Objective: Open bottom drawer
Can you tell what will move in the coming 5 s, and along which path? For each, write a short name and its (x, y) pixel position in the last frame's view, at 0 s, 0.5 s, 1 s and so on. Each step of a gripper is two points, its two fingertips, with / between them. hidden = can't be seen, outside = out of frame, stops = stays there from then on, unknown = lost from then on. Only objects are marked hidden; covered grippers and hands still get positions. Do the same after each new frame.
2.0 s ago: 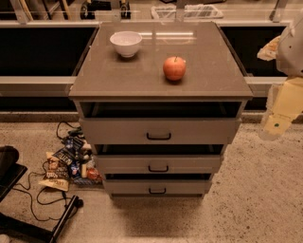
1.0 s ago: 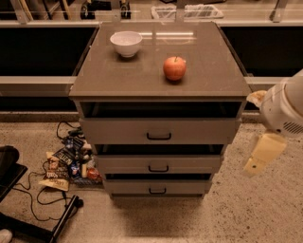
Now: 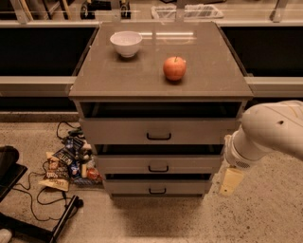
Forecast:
robot gripper: (226, 138)/(223, 196) (223, 145)/(220, 202) (210, 159)/(210, 217) (202, 170)/(205, 224) (194, 180)/(200, 232) (190, 184)/(196, 231) (186, 187)/(192, 230) (186, 184)/(192, 226) (185, 182)/(190, 222) (184, 182)/(188, 222) (182, 180)/(186, 220)

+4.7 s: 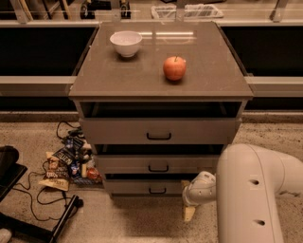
gray drawer with black handle: (157, 185) (157, 185) (157, 185) (157, 185) (157, 185) (157, 189) (157, 191) stops
robot gripper: (183, 181)/(187, 221) (182, 180)/(185, 219) (182, 179)/(185, 217) (182, 178)/(185, 213) (181, 179)/(183, 205) (182, 183)/(184, 201) (183, 185)/(185, 201) (183, 186)/(185, 201) (183, 185)/(186, 206) (184, 185)/(187, 214) (183, 187)/(187, 217)

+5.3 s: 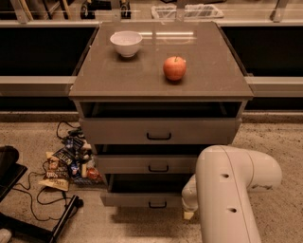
gray drawer with black handle: (157, 192) (157, 198) (157, 202) (157, 201) (157, 201) (157, 201) (157, 201) (157, 205) (157, 210) stops
robot gripper: (183, 189)/(186, 219) (185, 200)/(187, 219) (186, 208)/(189, 224) (185, 208)/(188, 224) (185, 207)/(188, 226) (186, 205)/(190, 237) (187, 208)/(190, 241) (185, 217)/(190, 241) (186, 226)/(190, 241) stops

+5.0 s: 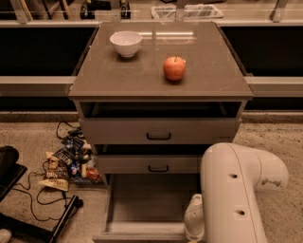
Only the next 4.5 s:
robot gripper: (187, 227)/(191, 241) (189, 229)/(193, 241) (191, 235)/(195, 241) (192, 238)/(196, 241) (192, 239)/(196, 241) (192, 239)/(195, 241) (192, 239)/(195, 241) (192, 239)/(195, 241) (192, 237)/(195, 241) (191, 230)/(195, 241)

